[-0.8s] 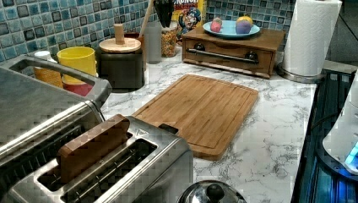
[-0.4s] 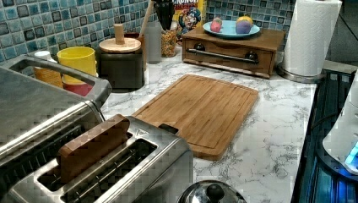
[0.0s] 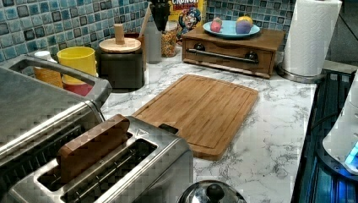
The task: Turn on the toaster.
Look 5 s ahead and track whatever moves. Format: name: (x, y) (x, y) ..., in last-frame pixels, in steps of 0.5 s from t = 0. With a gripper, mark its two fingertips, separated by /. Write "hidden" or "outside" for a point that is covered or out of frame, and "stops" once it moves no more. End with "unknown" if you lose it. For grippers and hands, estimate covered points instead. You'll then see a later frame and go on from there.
brown toy toast slice: (94, 153) (94, 153) (94, 153) (94, 153) (94, 153) (94, 153) (94, 153) (94, 153) (94, 154) (95, 160) (96, 167)
black robot gripper: (160, 31)/(163, 30) (154, 44)/(157, 43) (156, 65)/(159, 63) (163, 71)/(165, 69) (165, 83)/(167, 81) (163, 99)/(165, 96) (159, 109)/(162, 107) (163, 122)/(166, 120) (166, 133)/(168, 131) (164, 140)/(167, 138) (162, 147)/(165, 144)

